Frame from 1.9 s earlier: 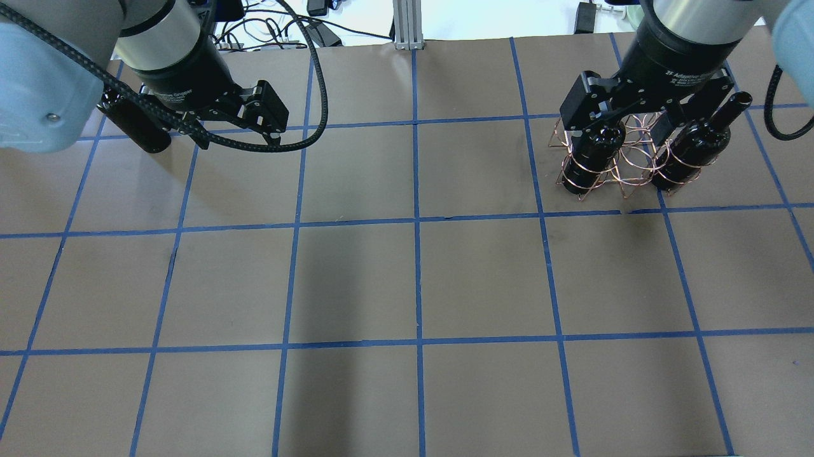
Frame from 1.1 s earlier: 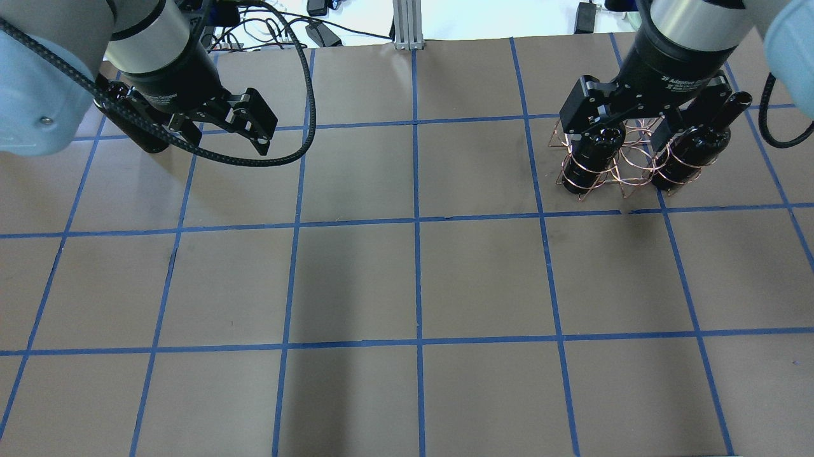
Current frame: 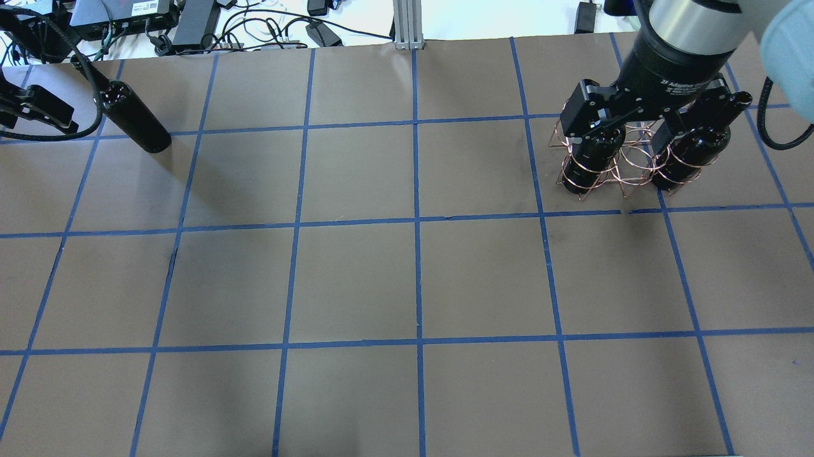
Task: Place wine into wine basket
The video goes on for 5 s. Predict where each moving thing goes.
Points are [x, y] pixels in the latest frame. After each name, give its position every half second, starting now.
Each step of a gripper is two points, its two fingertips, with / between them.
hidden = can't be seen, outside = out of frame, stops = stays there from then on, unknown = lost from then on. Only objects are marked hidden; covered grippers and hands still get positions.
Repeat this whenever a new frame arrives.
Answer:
dark wine bottle: [130, 113] [130, 113] [130, 113] [130, 113] [130, 113] [130, 113] [130, 113] [130, 113] [128, 111] [125, 105] [173, 115]
robot's left gripper: [15, 123]/[72, 130] [28, 101]/[81, 107] [48, 90]/[97, 96] [46, 75]/[94, 82] [52, 60]/[99, 67] [65, 60]/[107, 65] [69, 62]/[101, 66] [73, 64]/[99, 67] [79, 65]/[95, 67] [73, 55]/[89, 58] [123, 66]/[140, 67]

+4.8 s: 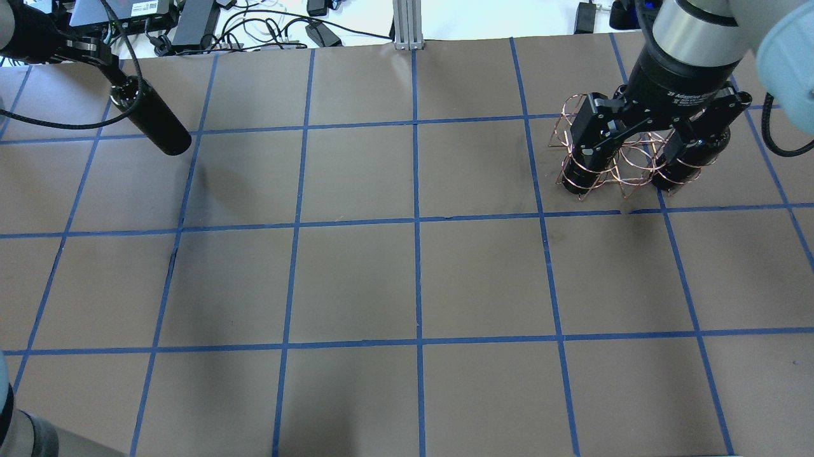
dark wine bottle: [147, 110] [230, 127] [310, 159] [353, 201] [347, 195] [350, 189] [353, 185] [351, 192] [350, 198] stops
robot's left gripper: [99, 60]/[116, 61] [188, 75]/[208, 76] [288, 113]/[309, 112] [328, 160]/[349, 157] [327, 159]/[348, 157] [321, 145]/[341, 143] [331, 146]/[350, 143] [329, 150]/[349, 148] [327, 159]/[347, 158] stops

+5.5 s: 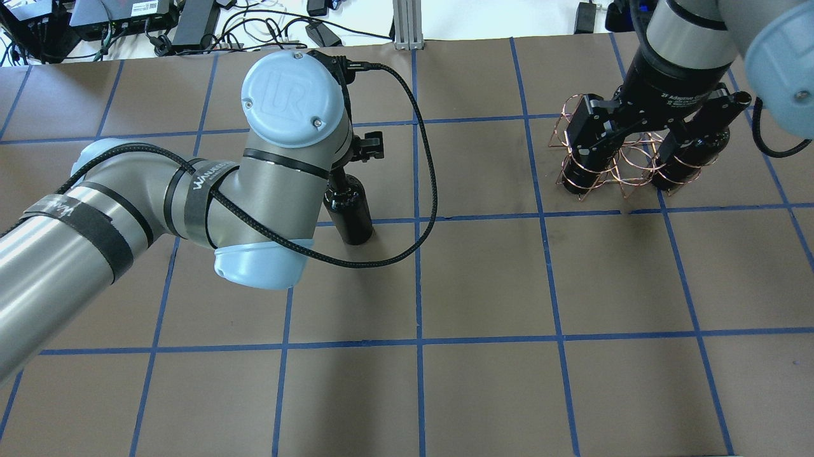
dark wine bottle: [346, 204] [346, 204] [346, 204] [346, 204] [346, 204] [346, 204] [346, 204] [346, 204] [346, 204] [346, 204] [364, 195]
robot's left gripper: [313, 158]/[360, 155] [279, 130]/[341, 123] [173, 120]/[236, 113] [127, 128]/[192, 126] [95, 131]/[160, 128] [88, 143]/[153, 138] [93, 152]/[158, 146] [95, 154]/[159, 148] stops
robot's right gripper: [588, 161]/[661, 156] [587, 160]/[660, 154] [577, 135]/[648, 128] [486, 110]/[555, 107] [375, 131]/[438, 133] [325, 156]/[385, 162] [311, 163]/[368, 172] [315, 171]/[366, 177] [319, 177]/[365, 183] [327, 182]/[357, 186] [330, 185]/[349, 188]

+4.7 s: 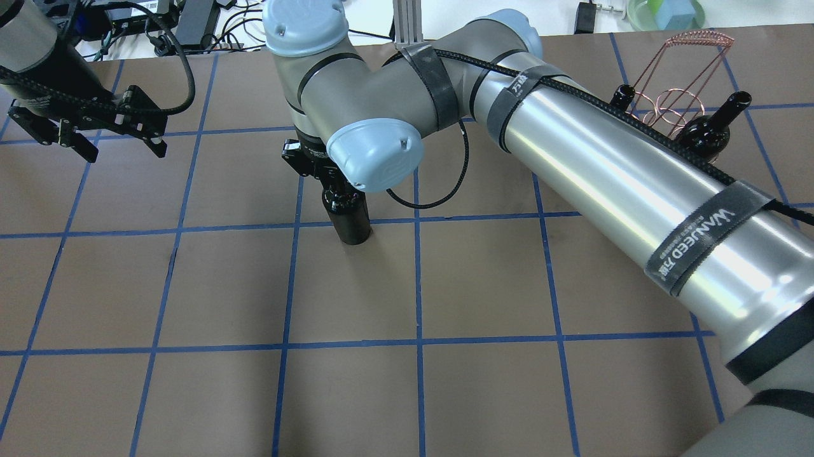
dark wine bottle: [346, 204] [377, 189] [408, 173] [439, 157] [535, 144] [633, 131] [691, 126] [701, 121] [683, 115] [667, 111] [665, 116]
robot's left gripper: [97, 158]/[162, 153] [98, 158]/[162, 153] [98, 158]/[161, 153] [99, 158]/[163, 152] [114, 153]/[179, 143] [193, 153]/[260, 140] [223, 156]/[291, 146] [219, 154]/[287, 145] [208, 152]/[277, 145] [208, 144]/[277, 137] [208, 144]/[277, 138]
robot's right gripper: [331, 184]/[351, 187] [329, 182]/[349, 185] [358, 151]/[378, 152] [420, 130]/[442, 127] [543, 97]/[566, 91] [640, 93]/[664, 81] [729, 83]/[752, 70] [729, 73]/[749, 61] [706, 65]/[725, 54] [695, 73]/[713, 63] [693, 77]/[711, 67]

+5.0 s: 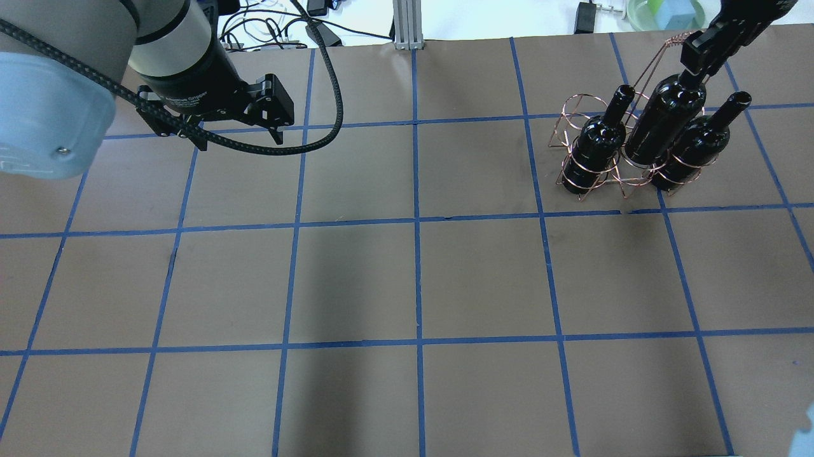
dark wine bottle: [665, 116] [661, 119] [656, 126] [652, 133] [650, 137] [647, 140] [647, 144] stops
robot's left gripper: [208, 144]/[277, 138] [208, 145]/[277, 138] [209, 146]/[277, 139] [210, 147]/[278, 141] [210, 149]/[279, 142] [215, 157]/[282, 150] [201, 143]/[271, 135] [182, 144]/[250, 134] [196, 145]/[262, 134] [187, 142]/[254, 134] [200, 141]/[265, 133]
robot's right gripper: [693, 77]/[711, 67] [684, 78]/[701, 70] [678, 84]/[695, 76] [671, 94]/[688, 86] [668, 96]/[684, 88] [665, 100]/[681, 92] [663, 108]/[679, 100] [664, 109]/[683, 100] [671, 100]/[715, 80] [693, 95]/[765, 82] [686, 101]/[769, 105]

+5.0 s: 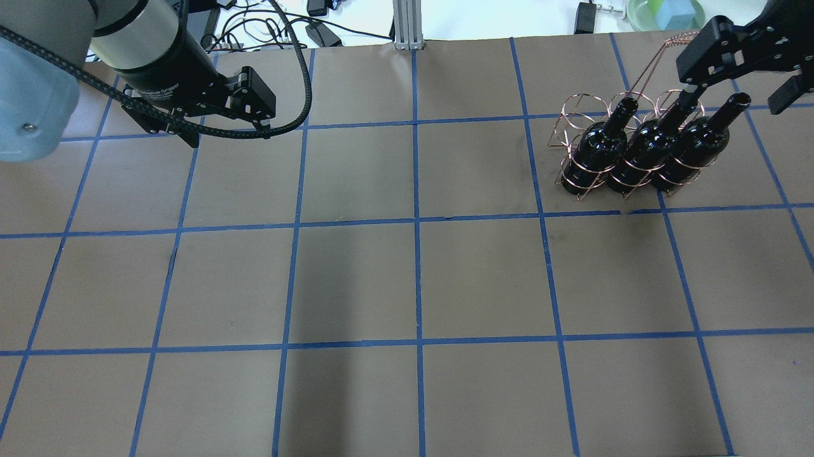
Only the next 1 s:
robot's right gripper: [687, 101]/[771, 105] [643, 111]/[725, 116] [635, 124]/[716, 128]

